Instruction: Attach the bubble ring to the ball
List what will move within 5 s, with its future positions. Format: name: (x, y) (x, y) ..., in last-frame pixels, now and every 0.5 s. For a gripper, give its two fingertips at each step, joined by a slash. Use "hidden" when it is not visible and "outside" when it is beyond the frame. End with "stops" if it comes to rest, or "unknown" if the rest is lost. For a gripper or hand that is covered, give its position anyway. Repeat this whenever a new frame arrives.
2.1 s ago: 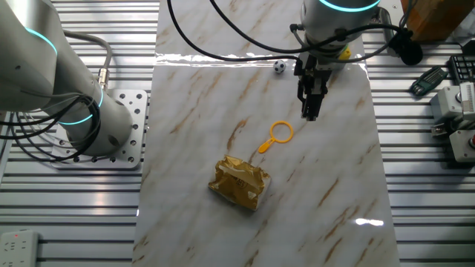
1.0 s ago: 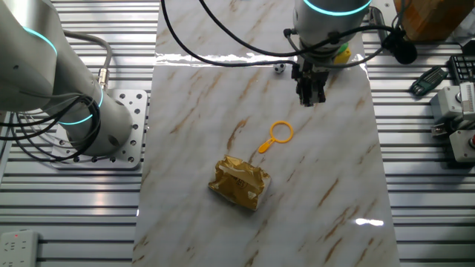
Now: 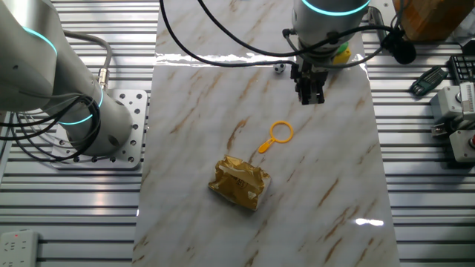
gripper: (303, 98)/(303, 98) (303, 98)/(303, 98) (303, 98)/(303, 98) (303, 98)/(303, 98) (303, 98)/(303, 98) (291, 110)/(291, 110) (275, 119)/(275, 119) (270, 133)/(270, 133) (271, 139)/(271, 139) stops

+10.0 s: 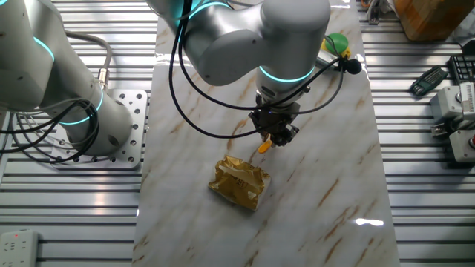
orange bubble ring wand: (276, 136) (276, 136) (276, 136) (276, 136) (277, 137) (278, 136) (281, 128) (286, 112) (286, 102) (287, 96) (287, 93)
gripper: (267, 141)/(273, 145) (267, 141)/(273, 145) (267, 141)/(273, 145) (268, 142)/(274, 146) (269, 143)/(272, 145) (270, 141)/(273, 143) (275, 131)/(278, 133) (278, 115)/(281, 118) (279, 107)/(282, 109) (279, 101)/(282, 104) (281, 96)/(284, 99)

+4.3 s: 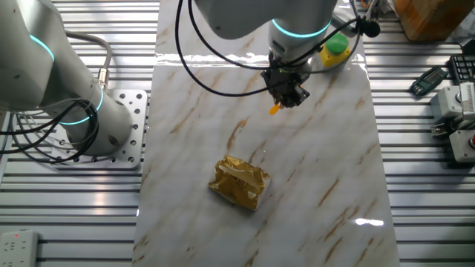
orange bubble ring wand: (286, 97) (287, 95) (288, 92) (288, 90) (288, 90) (288, 90) (288, 89) (289, 80) (286, 74) (282, 72) (278, 70)
gripper: (279, 102)/(282, 104) (280, 98)/(283, 100) (280, 97)/(283, 99) (281, 97)/(284, 99) (281, 97)/(284, 99) (280, 96)/(283, 99) (281, 94)/(284, 96) (281, 82)/(284, 85) (278, 79)/(280, 81) (274, 77)/(277, 79) (270, 76)/(272, 78)

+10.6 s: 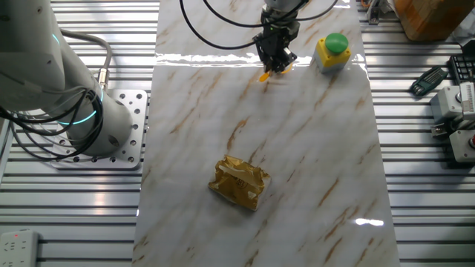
gripper: (269, 73)/(271, 75) (269, 73)/(271, 76) (269, 74)/(271, 76) (269, 76)/(272, 78) (269, 77)/(271, 79) (269, 77)/(271, 79) (268, 76)/(272, 79) (268, 76)/(273, 80) (275, 74)/(280, 78) (301, 68)/(305, 73) (313, 64)/(316, 70)

